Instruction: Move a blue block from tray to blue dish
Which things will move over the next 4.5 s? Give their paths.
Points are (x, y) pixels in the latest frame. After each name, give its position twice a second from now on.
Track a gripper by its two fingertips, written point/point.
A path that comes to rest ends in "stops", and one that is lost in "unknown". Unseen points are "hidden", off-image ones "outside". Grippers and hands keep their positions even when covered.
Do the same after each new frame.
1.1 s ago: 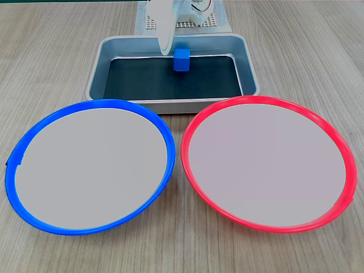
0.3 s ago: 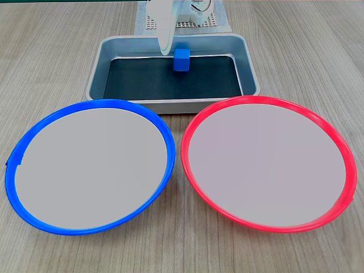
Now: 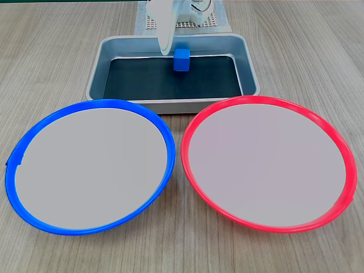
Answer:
blue block: (181, 60) (181, 60) (181, 60) (181, 60) (182, 63) (179, 47) (74, 130) (118, 158) stops
white robot gripper: (165, 55)/(167, 52) (167, 44)/(168, 42) (177, 42)/(175, 37) (185, 62)/(178, 49) (187, 67)/(178, 55) (183, 49)/(176, 42) (72, 133)/(79, 121) (81, 147)/(98, 113) (122, 105)/(132, 85) (164, 64)/(166, 58)

